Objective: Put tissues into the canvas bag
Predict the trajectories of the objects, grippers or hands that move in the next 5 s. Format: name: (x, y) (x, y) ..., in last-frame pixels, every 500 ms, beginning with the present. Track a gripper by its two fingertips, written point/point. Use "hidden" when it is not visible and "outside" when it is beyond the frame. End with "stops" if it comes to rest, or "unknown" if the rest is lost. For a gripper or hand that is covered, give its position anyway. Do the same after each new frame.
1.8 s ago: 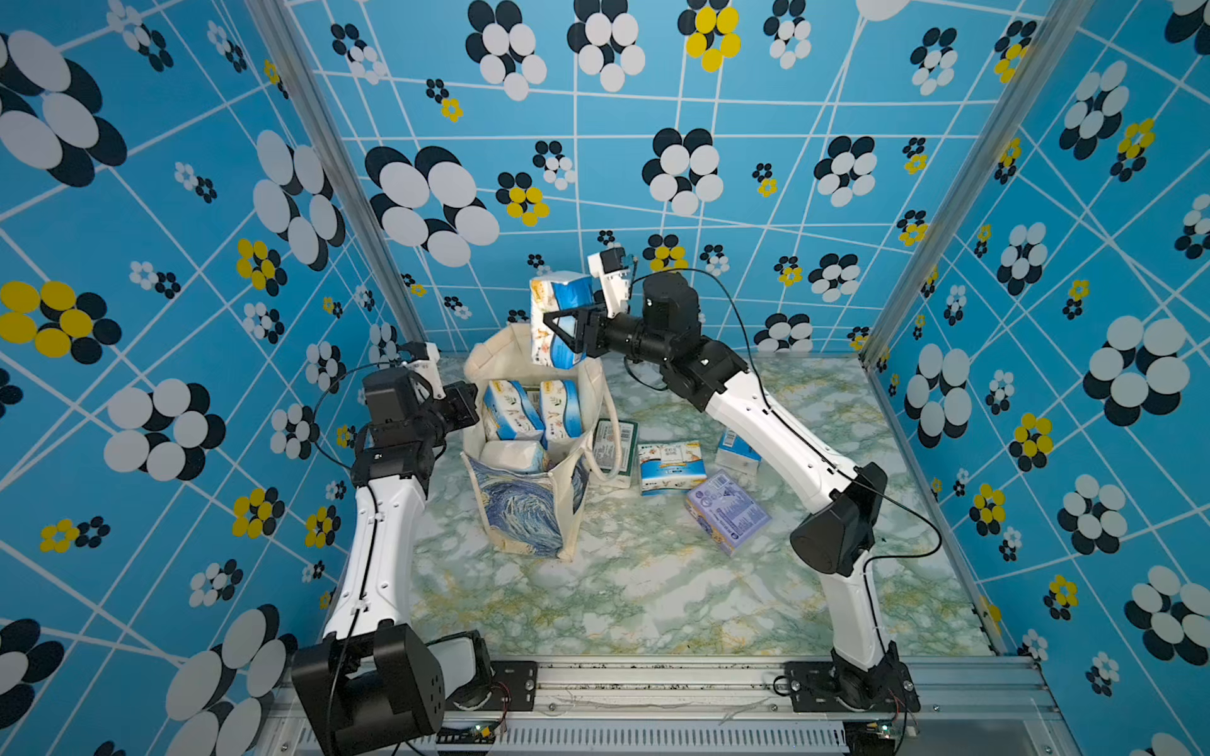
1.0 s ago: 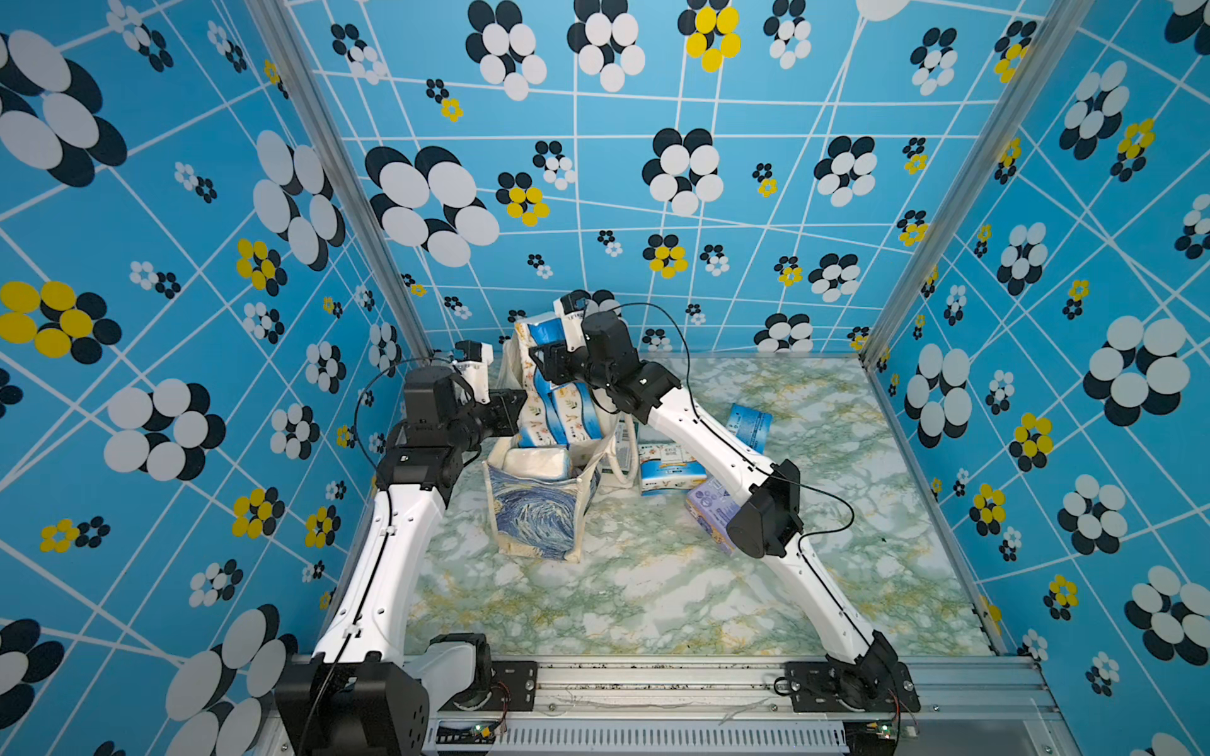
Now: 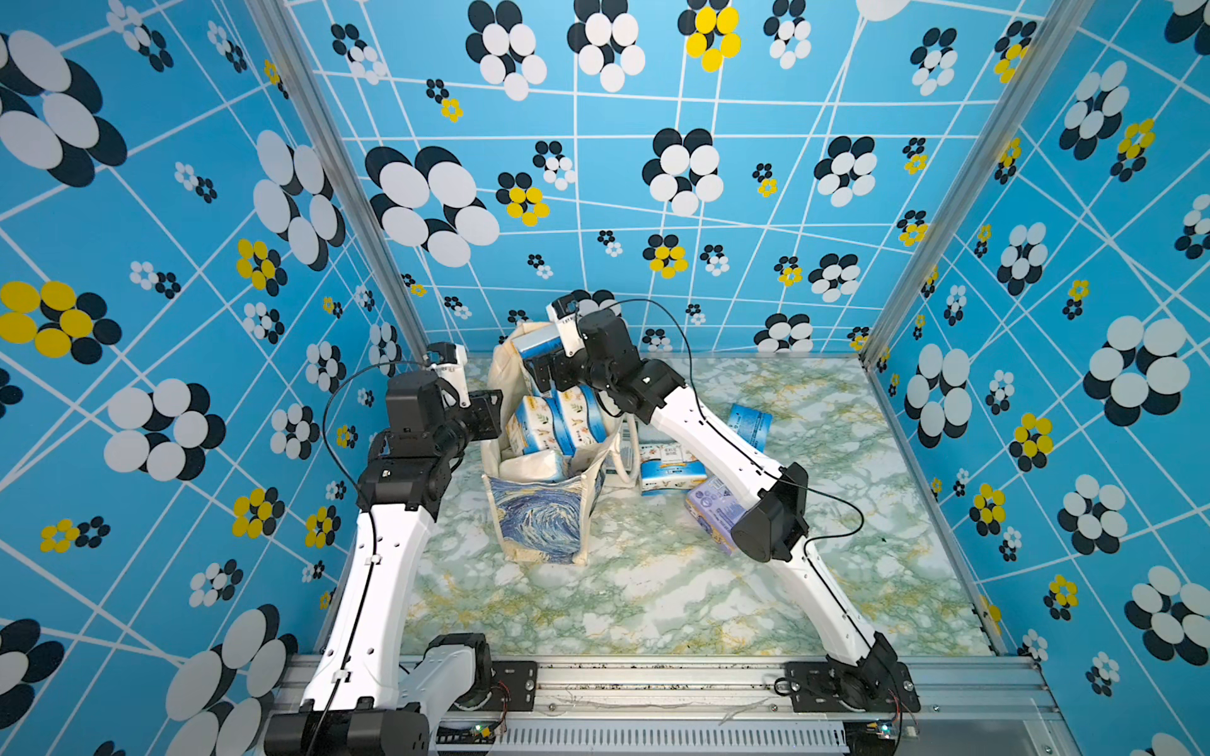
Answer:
blue and white tissue pack: (541, 353) (550, 365) (554, 367) (550, 367) (568, 372) (573, 377) stops
blue tissue pack: (745, 437) (742, 443) (741, 444) (741, 444) (743, 439) (743, 438) (743, 438) (743, 439) (741, 443) (745, 439) (711, 403)
robot's left gripper: (486, 396)/(501, 394) (463, 394)/(487, 388) (481, 392)/(493, 389) (493, 394)/(494, 394) (494, 374)/(494, 373) (492, 370)/(493, 370) (457, 355)/(499, 351) (478, 387)/(536, 391) (474, 396)/(532, 399) (472, 398)/(531, 400) (451, 413)/(512, 411)
robot's right gripper: (525, 361)/(566, 343) (563, 328)/(609, 312) (606, 369)/(635, 362) (604, 377)/(609, 376) (615, 398)/(617, 397) (624, 392)/(663, 385) (717, 375)/(764, 383) (728, 419)/(772, 429) (725, 430)/(767, 442) (726, 437)/(762, 448) (733, 407)/(759, 414)

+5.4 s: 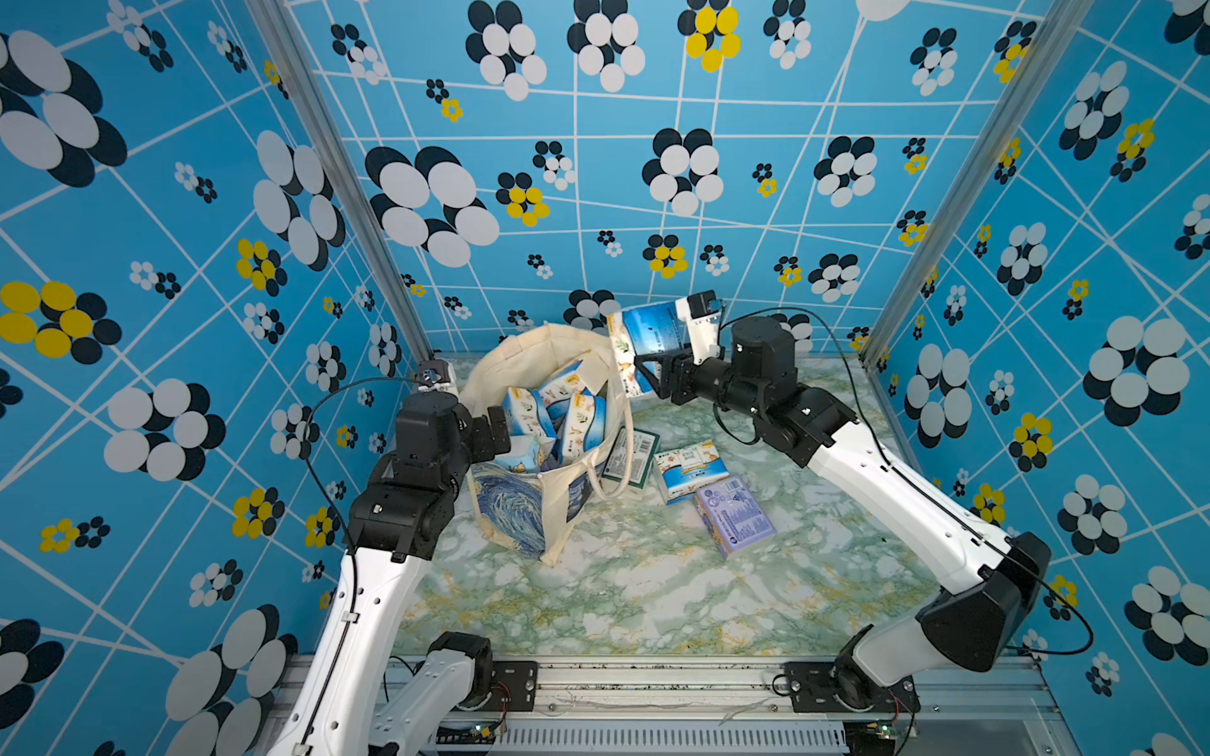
blue tissue pack: (650, 346) (535, 353) (524, 393) (530, 392) (535, 391) (535, 391) (535, 391) (533, 391) (529, 389) (543, 384) (544, 384)
robot's left gripper: (436, 419)/(496, 410) (433, 422)/(491, 409) (440, 421)/(490, 411) (445, 422)/(476, 415) (460, 424)/(472, 422) (473, 426)/(489, 423) (443, 430)/(483, 421) (438, 448)/(474, 438) (467, 441)/(469, 440) (459, 408)/(460, 407) (461, 391)/(463, 391)
robot's right gripper: (636, 359)/(660, 351) (530, 373)/(551, 358) (520, 414)/(550, 390) (530, 404)/(560, 378) (582, 339)/(620, 325) (598, 350)/(623, 344) (598, 357)/(620, 353) (599, 362)/(622, 358) (605, 362)/(616, 360) (623, 387)/(625, 387) (610, 421)/(625, 415)

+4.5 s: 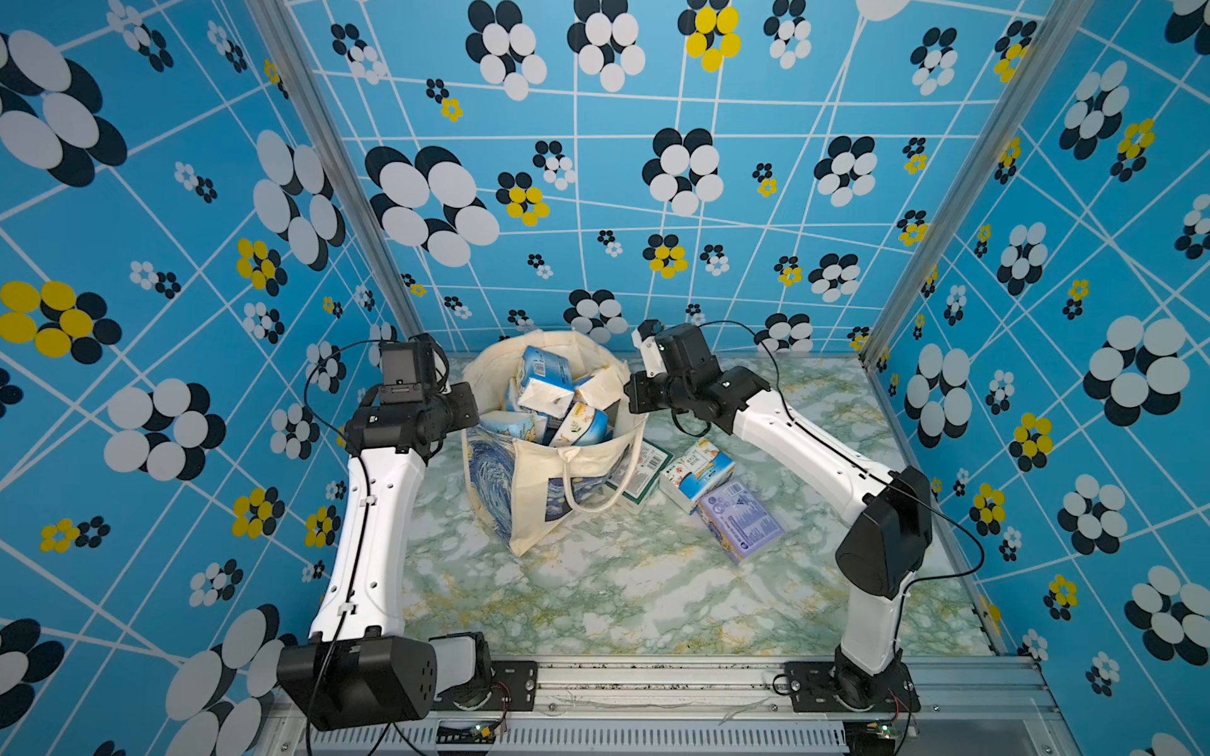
canvas tote bag: (546, 442) (546, 440) (545, 438) (544, 435) (569, 411) stops
blue and white tissue pack: (594, 393) (590, 398) (586, 404) (586, 406) (623, 403) (623, 396) (624, 392) stops
blue tissue pack: (544, 384) (544, 384) (544, 384) (546, 384) (590, 372) (592, 369) stops
robot's left gripper: (458, 404)/(460, 404) (462, 393)/(464, 392) (465, 399)/(466, 399) (474, 390)/(476, 389) (474, 370)/(476, 370) (497, 375)/(499, 375) (489, 380)/(491, 380) (465, 377)/(494, 373) (499, 378)/(535, 384) (688, 450)/(723, 491) (715, 474)/(752, 507)
robot's right gripper: (625, 390)/(626, 390) (610, 420)/(629, 413) (607, 355)/(634, 345) (614, 369)/(616, 369) (655, 364)/(657, 363) (650, 354)/(652, 353) (662, 346)/(702, 341) (720, 401)/(764, 402) (731, 434)/(777, 440) (763, 433)/(809, 449) (774, 430)/(819, 447)

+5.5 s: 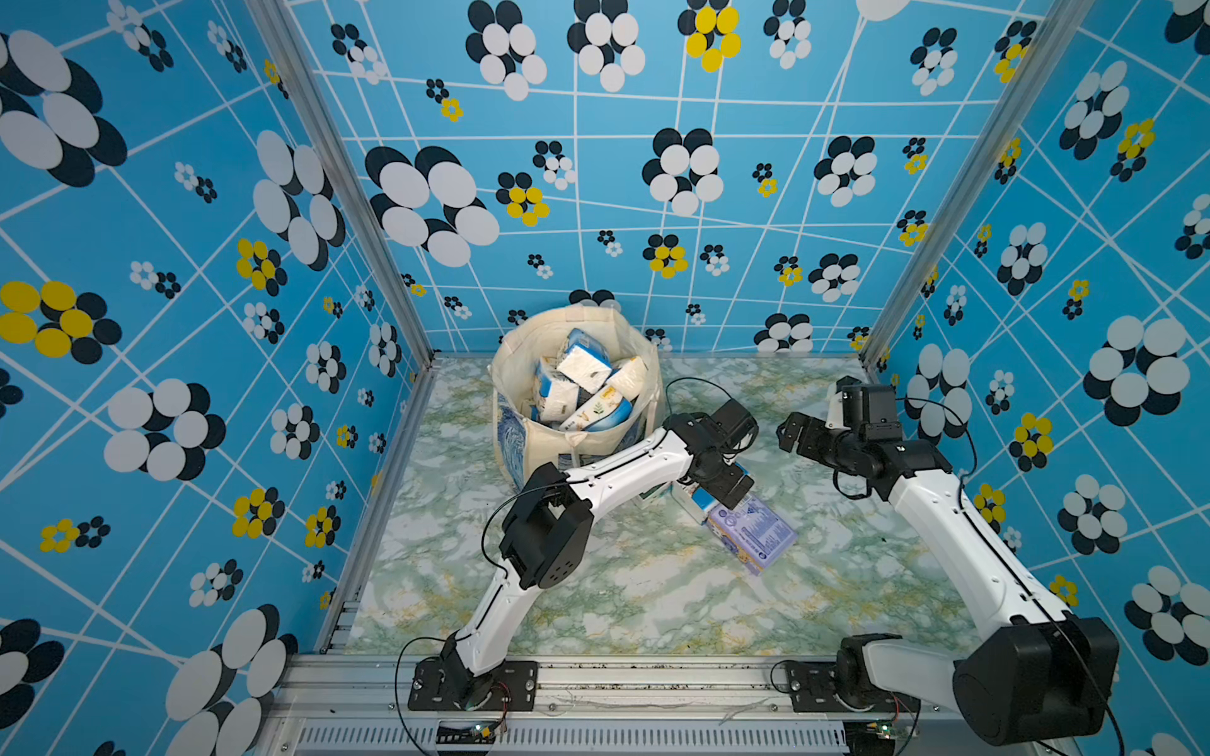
blue and white patterned tissue pack: (711, 484) (711, 484) (713, 486) (720, 477) (721, 413) (594, 312) (564, 351) (552, 362) (541, 369) stops
robot's left gripper: (701, 466)/(738, 495) (696, 466)/(732, 494) (695, 471)/(731, 499) (704, 475)/(728, 494) (721, 399)/(751, 418) (564, 318)/(602, 328) (529, 340)/(562, 347) (535, 365)/(563, 370) (510, 376)/(560, 385) (510, 345)/(569, 353) (550, 394)/(605, 409)
robot's right gripper: (779, 431)/(823, 447) (780, 432)/(825, 448) (781, 433)/(826, 449) (781, 433)/(825, 450) (784, 427)/(828, 444) (779, 419)/(821, 436) (777, 419)/(818, 436) (772, 420)/(813, 436) (769, 421)/(810, 437) (762, 425)/(804, 438) (748, 465)/(793, 469)

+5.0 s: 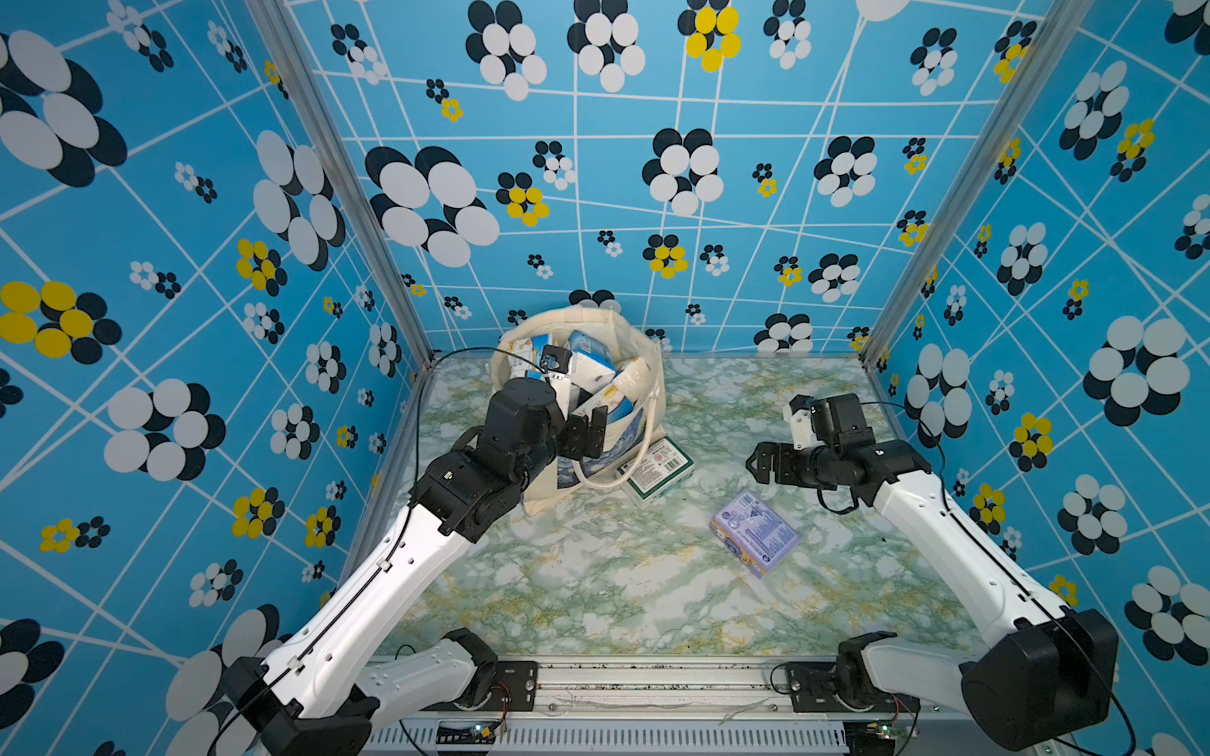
purple tissue pack: (752, 531) (752, 531) (730, 521) (724, 518) (724, 518) (724, 518) (719, 516) (730, 458) (703, 321) (603, 319) (597, 328)
robot's left gripper: (550, 394)/(605, 409) (485, 404)/(543, 402) (483, 413)/(540, 409) (481, 415)/(537, 411) (465, 420)/(522, 414) (463, 420)/(520, 414) (465, 420)/(521, 414) (461, 420)/(518, 413) (456, 421)/(513, 413) (454, 422)/(511, 414) (446, 426)/(503, 416)
robot's right gripper: (748, 465)/(793, 469) (746, 519)/(793, 518) (715, 531)/(757, 541) (729, 508)/(770, 517) (741, 510)/(771, 519) (733, 520)/(759, 530) (737, 522)/(738, 522) (766, 469)/(768, 470) (740, 326)/(742, 326) (629, 319)/(631, 317) (617, 325)/(619, 324)

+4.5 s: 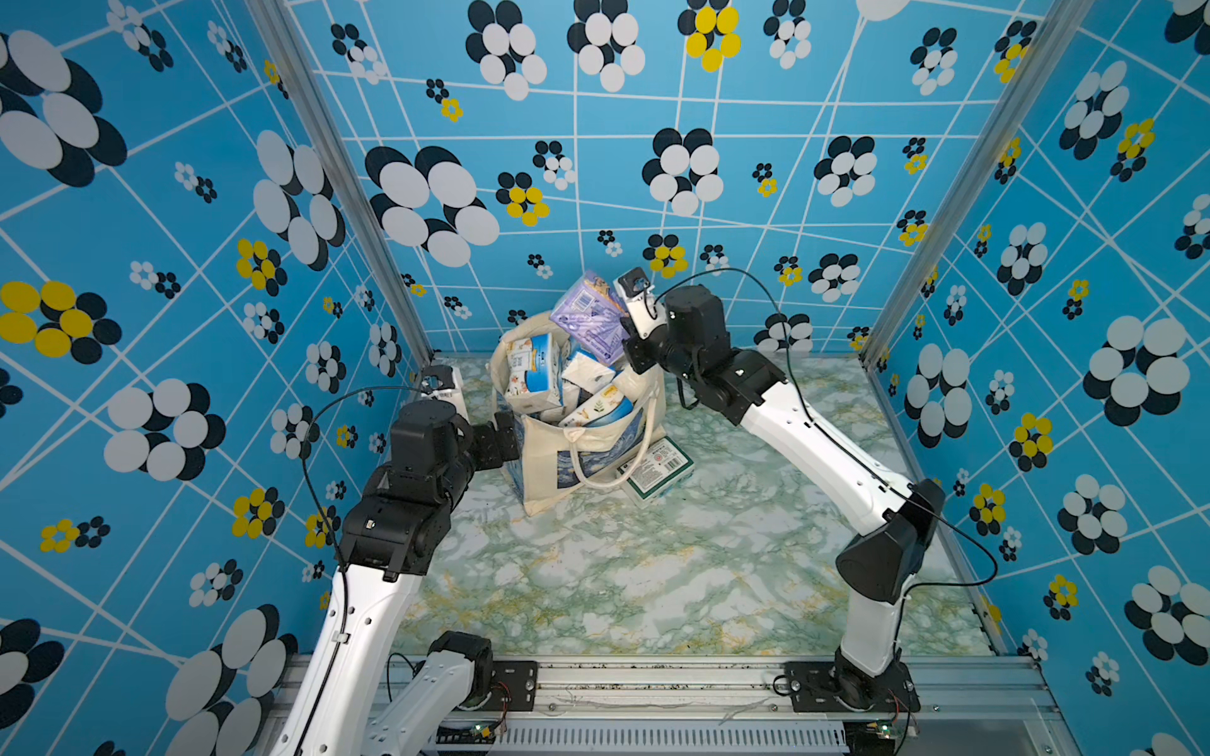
robot's left gripper: (454, 422)/(511, 414) (445, 426)/(503, 417) (447, 426)/(504, 417) (449, 426)/(506, 418) (447, 426)/(505, 418) (454, 424)/(509, 417) (473, 423)/(526, 419) (515, 416)/(564, 429) (517, 412)/(571, 431) (511, 421)/(566, 434) (525, 423)/(578, 438)
robot's right gripper: (624, 319)/(626, 318) (618, 327)/(620, 325) (622, 339)/(623, 337) (603, 351)/(617, 332) (617, 307)/(634, 297) (608, 322)/(617, 318) (589, 348)/(597, 345) (628, 321)/(644, 315) (700, 413)/(718, 412) (669, 437)/(690, 438) (673, 462)/(694, 460)

